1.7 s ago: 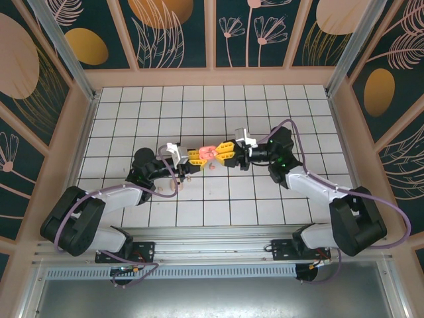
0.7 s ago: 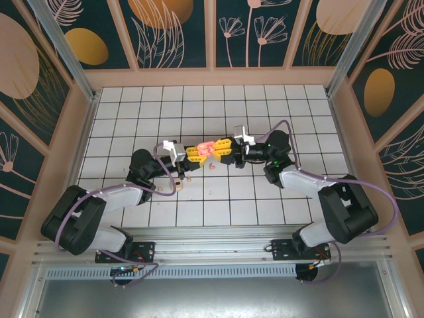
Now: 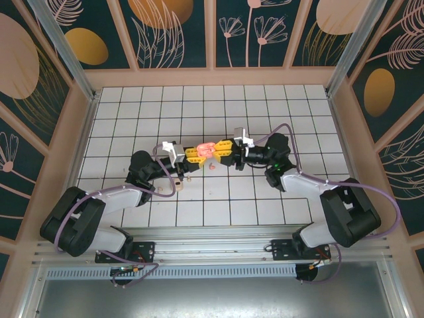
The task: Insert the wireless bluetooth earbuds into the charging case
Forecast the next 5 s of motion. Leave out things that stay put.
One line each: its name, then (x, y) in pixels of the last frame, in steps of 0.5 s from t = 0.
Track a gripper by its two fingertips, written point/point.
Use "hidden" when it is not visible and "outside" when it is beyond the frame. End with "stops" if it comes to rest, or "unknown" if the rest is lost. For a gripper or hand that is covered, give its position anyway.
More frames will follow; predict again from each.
pink charging case: (206, 150) (206, 150) (205, 150) (205, 150) (205, 151) (205, 151) (205, 152) (205, 152) (205, 152) (204, 149) (189, 144)
pink earbud: (211, 150) (210, 150) (209, 150) (209, 151) (209, 153) (209, 153) (209, 153) (209, 154) (209, 154) (207, 151) (193, 144)
robot's left gripper: (204, 153)/(205, 157) (204, 154)/(205, 158) (203, 153)/(204, 157) (202, 153)/(204, 157) (203, 155)/(204, 158) (203, 154)/(204, 158) (203, 155)/(204, 158) (203, 156)/(204, 159) (203, 156)/(204, 160) (201, 153)/(203, 157) (188, 148)/(190, 150)
robot's right gripper: (214, 153)/(214, 148) (214, 154)/(214, 149) (215, 155)/(216, 148) (223, 161)/(225, 152) (217, 154)/(219, 145) (213, 154)/(214, 148) (213, 155)/(213, 150) (214, 154)/(215, 148) (211, 156)/(211, 153) (211, 156)/(211, 150) (215, 153)/(217, 147)

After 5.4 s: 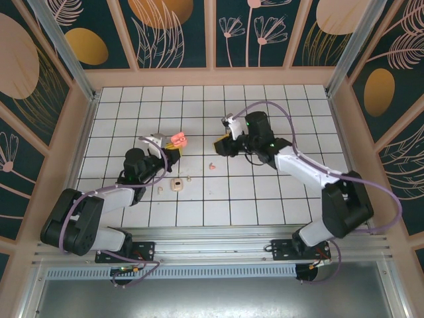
pink charging case: (179, 140) (166, 138) (165, 140) (165, 141) (165, 141) (165, 140) stops
pink earbud: (182, 139) (169, 136) (168, 137) (168, 138) (168, 138) (168, 138) stops
pink earbud: (212, 166) (212, 166) (212, 166) (214, 167) (221, 173) (233, 186) (236, 190) stops
robot's left gripper: (177, 146)/(180, 147) (165, 143)/(168, 143) (165, 145)/(167, 145) (165, 146)/(167, 146) (165, 146)/(167, 146) stops
robot's right gripper: (214, 145)/(218, 142) (210, 148)/(218, 147) (210, 160)/(219, 159) (209, 165)/(216, 163) (216, 170)/(221, 169) (229, 181)/(238, 180) (227, 174)/(236, 174) (228, 188)/(237, 185) (231, 190)/(238, 187) stops

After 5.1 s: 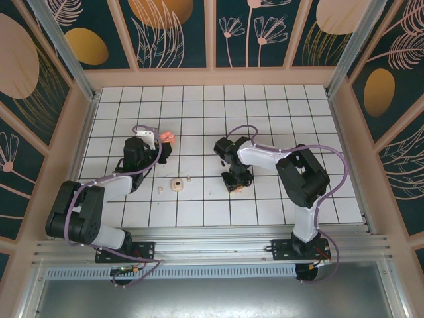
pink charging case: (168, 138) (172, 138) (182, 138) (194, 137) (196, 136) (198, 136) stops
pink earbud: (171, 136) (175, 136) (186, 137) (197, 137) hidden hidden hidden hidden hidden hidden hidden
robot's left gripper: (167, 144)/(169, 144) (169, 144)/(171, 144) (186, 143)/(188, 145) (196, 143)/(198, 146) (198, 143)/(200, 146) stops
robot's right gripper: (233, 190)/(239, 188) (234, 186)/(237, 185) (213, 141)/(216, 141) (205, 136)/(207, 135) (200, 137)/(202, 136) (197, 140)/(200, 139) (196, 140)/(198, 139) (197, 140)/(200, 139) (198, 139)/(202, 137) (197, 139)/(202, 137) (196, 137)/(203, 134)

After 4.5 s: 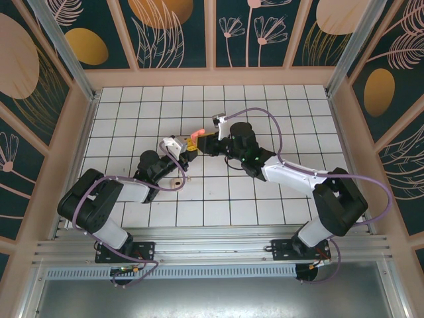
pink charging case: (198, 137) (201, 138) (203, 138) (205, 138) (205, 138) (206, 140) (207, 142) (207, 142) (208, 145) (210, 147) (210, 149)
pink earbud: hidden hidden hidden (202, 141) (202, 141) (202, 143) (203, 145) (204, 145) (205, 147) (207, 150) (207, 152)
robot's left gripper: (197, 142)/(199, 144) (199, 141)/(201, 143) (204, 143)/(206, 146) (204, 143)/(206, 146) (203, 142)/(205, 145) (204, 145)/(206, 148) (205, 147)/(207, 150) (205, 146)/(207, 149) (207, 148)/(208, 151) (208, 150)/(209, 154) (206, 153)/(207, 156)
robot's right gripper: (197, 139)/(202, 137) (196, 137)/(203, 134) (207, 133)/(211, 130) (205, 142)/(208, 141) (206, 143)/(208, 142) (204, 143)/(206, 142) (207, 148)/(209, 147) (209, 143)/(213, 141) (220, 136)/(224, 133) (221, 142)/(226, 132) (221, 150)/(223, 132)

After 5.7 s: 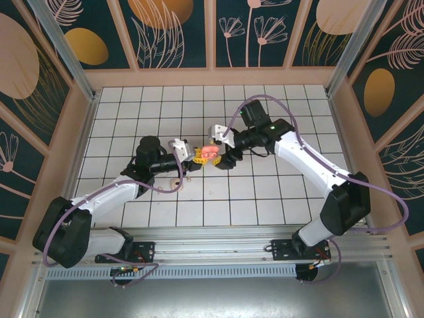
pink charging case: (210, 152) (209, 153) (214, 140) (223, 127) (241, 136) (244, 140) (243, 143) (241, 145) (239, 147) stops
robot's left gripper: (206, 155)/(207, 159) (206, 154)/(207, 158) (210, 141)/(212, 144) (219, 127)/(221, 127) (238, 139)/(241, 138) (244, 143)/(246, 142) (241, 145)/(243, 144) (238, 149)/(242, 147) (227, 150)/(235, 147) (190, 151)/(200, 149) (169, 179)/(181, 177)
robot's right gripper: (213, 163)/(212, 144) (219, 166)/(218, 151) (228, 141)/(236, 131) (250, 135)/(261, 135) (252, 135)/(263, 136) (259, 133)/(270, 135) (261, 131)/(271, 133) (261, 133)/(272, 135) (262, 133)/(274, 135) (260, 138)/(272, 141) (252, 140)/(263, 142)

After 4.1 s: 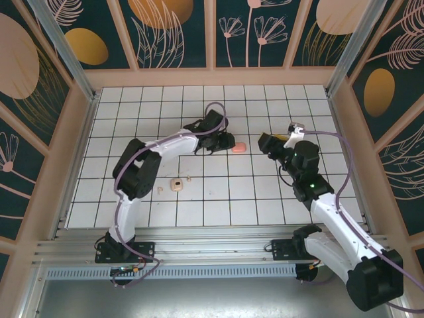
beige charging case: (176, 184) (176, 184) (176, 184) (176, 184) (176, 184) (176, 184) hidden hidden (187, 170) stops
robot's left gripper: (223, 146)/(232, 144) (181, 162)/(191, 160) (167, 182)/(179, 181) (167, 184)/(180, 182) (170, 184)/(181, 182) (171, 186)/(182, 184) (170, 180)/(179, 181) (179, 159)/(186, 165) (183, 163)/(187, 172) stops
robot's right gripper: (263, 133)/(274, 136) (259, 139)/(270, 142) (250, 140)/(261, 143) (243, 143)/(254, 144) (243, 143)/(254, 145) (243, 144)/(255, 146) (239, 145)/(250, 146) (219, 150)/(226, 150) (208, 151)/(213, 151) (196, 166)/(200, 165) (190, 169)/(194, 168)

